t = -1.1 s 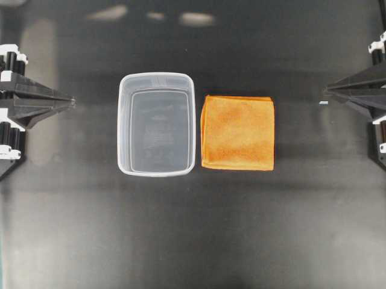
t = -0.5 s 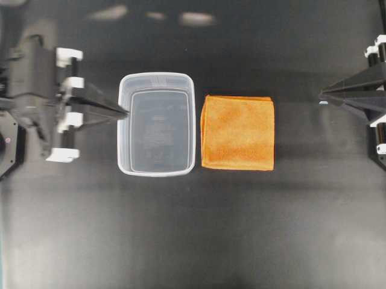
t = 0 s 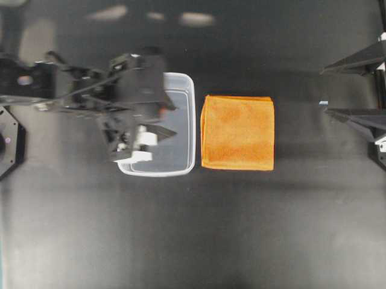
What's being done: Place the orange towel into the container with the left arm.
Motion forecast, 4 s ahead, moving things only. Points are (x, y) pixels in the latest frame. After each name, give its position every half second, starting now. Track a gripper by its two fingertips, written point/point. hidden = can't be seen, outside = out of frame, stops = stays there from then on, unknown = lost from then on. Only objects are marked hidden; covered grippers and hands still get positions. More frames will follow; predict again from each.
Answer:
orange towel: (238, 133) (238, 133) (238, 133) (240, 132) (229, 123) (187, 114) (155, 117) (155, 121) (156, 123)
robot's left gripper: (174, 105)/(175, 133) (236, 110)/(234, 150) (250, 119)/(247, 155) (247, 136)/(246, 149) (261, 118)/(260, 125) (181, 100)/(180, 107) (159, 109)/(159, 116) (162, 114)/(161, 120) (164, 96)/(162, 139)
robot's right gripper: (333, 117)/(327, 66) (343, 114)/(337, 62) (353, 112)/(346, 59) (356, 112)/(349, 60) (363, 110)/(356, 57) stops

